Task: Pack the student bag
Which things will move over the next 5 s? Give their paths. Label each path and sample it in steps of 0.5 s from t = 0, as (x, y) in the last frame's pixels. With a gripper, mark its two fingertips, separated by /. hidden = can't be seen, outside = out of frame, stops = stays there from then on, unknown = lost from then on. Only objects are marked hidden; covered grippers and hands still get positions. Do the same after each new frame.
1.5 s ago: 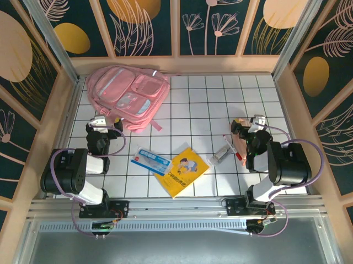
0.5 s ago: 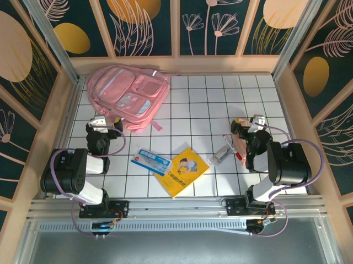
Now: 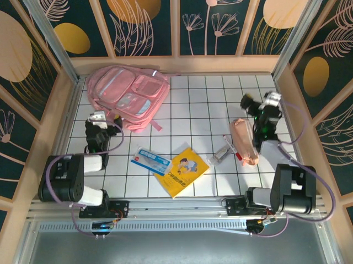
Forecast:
pink backpack: (128, 97) (128, 97) (128, 96) (129, 97) (142, 100) (156, 103) (160, 103) (165, 103) (167, 104) (167, 105) (171, 107)
robot's left gripper: (96, 117)/(115, 115) (84, 115)/(102, 105) (101, 133)/(117, 125) (103, 135)/(120, 127) (111, 127)/(126, 119) (114, 129)/(129, 120) (132, 130)/(136, 128) (141, 134)/(153, 129) (116, 124)/(132, 116) (131, 136)/(142, 129) (143, 136)/(151, 130)
robot's right gripper: (248, 96)/(267, 102) (182, 115)/(195, 125) (139, 116)/(149, 124) (148, 118)/(148, 118) (200, 106)/(207, 111) (170, 132)/(178, 137) (175, 123)/(182, 126) (189, 126)/(195, 127) (184, 131)/(188, 131) (184, 130)/(184, 130) (178, 137)/(178, 137)

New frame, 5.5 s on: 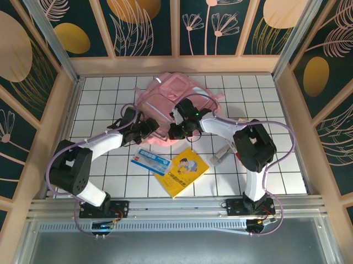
robot's left gripper: (146, 136)/(157, 127) (141, 139)/(153, 132) (158, 150)/(171, 148) (167, 150)/(178, 147) (171, 143)/(180, 140) (171, 143)/(171, 143) (165, 134)/(165, 134) (155, 134)/(155, 134) (162, 134)/(162, 134) (161, 135)/(161, 135) (138, 128)/(138, 128)
robot's right gripper: (169, 138)/(170, 138) (168, 141)/(174, 142) (181, 136)/(189, 142) (181, 139)/(182, 139) (182, 138)/(182, 138) (181, 137)/(181, 137) (184, 132)/(184, 132) (186, 123)/(192, 127) (171, 134)/(175, 126) (177, 133)/(177, 133) (183, 135)/(183, 129)

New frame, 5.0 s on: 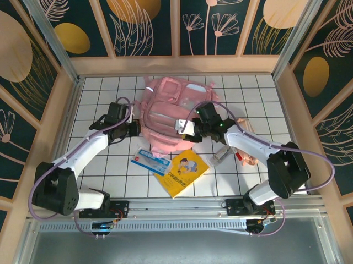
pink backpack: (175, 114) (179, 119) (178, 121) (178, 122) (179, 125) (179, 123) (179, 123) (178, 121) (177, 119) (175, 113) (171, 111)
robot's left gripper: (138, 128)/(138, 128) (150, 134)/(150, 134) (148, 135)/(148, 135) (140, 132)/(140, 132) (148, 134)/(148, 134) (138, 128)/(140, 128) (141, 120)/(152, 123) (183, 123)/(191, 136) (186, 129)/(188, 132) (179, 103)/(179, 103) (167, 91)/(167, 91)
robot's right gripper: (183, 135)/(183, 129) (161, 137)/(162, 129) (164, 137)/(164, 137) (170, 139)/(170, 132) (159, 146)/(161, 140) (162, 138)/(162, 137) (204, 114)/(215, 118) (224, 123)/(234, 133) (227, 124)/(236, 133) (214, 128)/(223, 133) (194, 152)/(206, 154)

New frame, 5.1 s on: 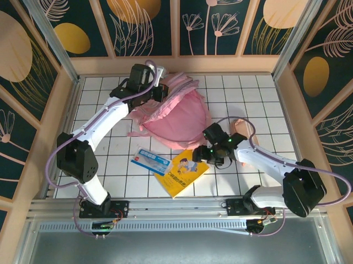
pink backpack: (171, 111) (161, 109) (158, 109) (156, 108) stops
yellow book: (181, 172) (181, 172) (181, 171) (180, 164) (181, 164) (181, 164) (181, 164) (182, 164) stops
robot's left gripper: (166, 89)/(166, 89) (159, 95)/(159, 95) (159, 97)/(159, 97) (159, 102)/(159, 102) (158, 117)/(167, 120) (163, 156)/(173, 155) (168, 156)/(178, 155) (169, 156)/(178, 155) (170, 157)/(177, 156) (171, 158)/(171, 158) (170, 157)/(178, 155)
robot's right gripper: (195, 159)/(208, 162) (201, 173)/(210, 182) (197, 174)/(199, 176) (198, 158)/(200, 158) (190, 164)/(198, 166) (190, 170)/(197, 173) (191, 167)/(196, 170) (192, 168)/(195, 169) (194, 167)/(197, 168) stops

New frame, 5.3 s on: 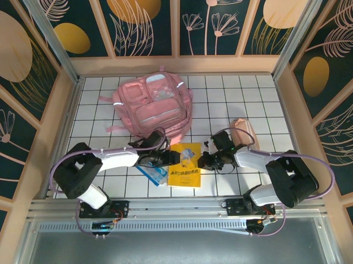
yellow book: (185, 164) (186, 163) (187, 159) (189, 148) (190, 136) (186, 128) (185, 122) (210, 116) (222, 115) (215, 125) (205, 134)
robot's left gripper: (170, 163)/(179, 161) (175, 165)/(179, 163) (180, 157)/(182, 157) (182, 151)/(183, 151) (178, 134)/(178, 133) (174, 130)/(175, 129) (174, 125)/(175, 124) (169, 117)/(179, 121) (165, 131)/(171, 136) (167, 130)/(167, 130) (170, 122)/(172, 124)
robot's right gripper: (198, 167)/(199, 167) (198, 166)/(198, 167) (192, 158)/(202, 160) (193, 153)/(199, 156) (198, 137)/(195, 139) (200, 131)/(200, 131) (196, 122)/(195, 124) (223, 115)/(223, 117) (233, 115)/(233, 116) (224, 122)/(224, 124) (211, 131)/(212, 133)

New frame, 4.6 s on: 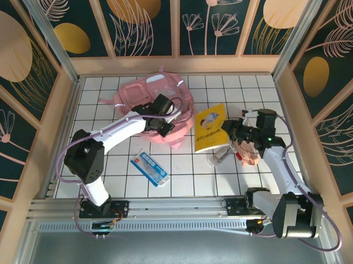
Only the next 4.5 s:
pink backpack: (156, 108) (156, 109) (156, 109) (157, 109) (159, 111) (164, 117) (165, 119) (165, 119) (163, 119) (161, 117)
yellow book: (211, 128) (206, 133) (211, 131) (204, 137) (195, 134) (172, 124) (159, 121) (164, 126) (160, 124) (151, 118)
robot's left gripper: (167, 128)/(167, 128) (171, 126)/(172, 128) (170, 131)/(170, 131) (171, 123)/(171, 123) (163, 87)/(163, 87) (166, 81)/(166, 82) (164, 86)/(164, 86) (164, 85)/(165, 86) (165, 88)/(165, 88) (164, 89)/(164, 89)
robot's right gripper: (218, 126)/(218, 128) (212, 131)/(212, 132) (217, 129)/(217, 131) (214, 131)/(214, 133) (199, 131)/(199, 132) (173, 116)/(173, 118) (172, 119)/(175, 124) (176, 127)/(181, 133) (174, 133)/(175, 134) (165, 122)/(165, 122)

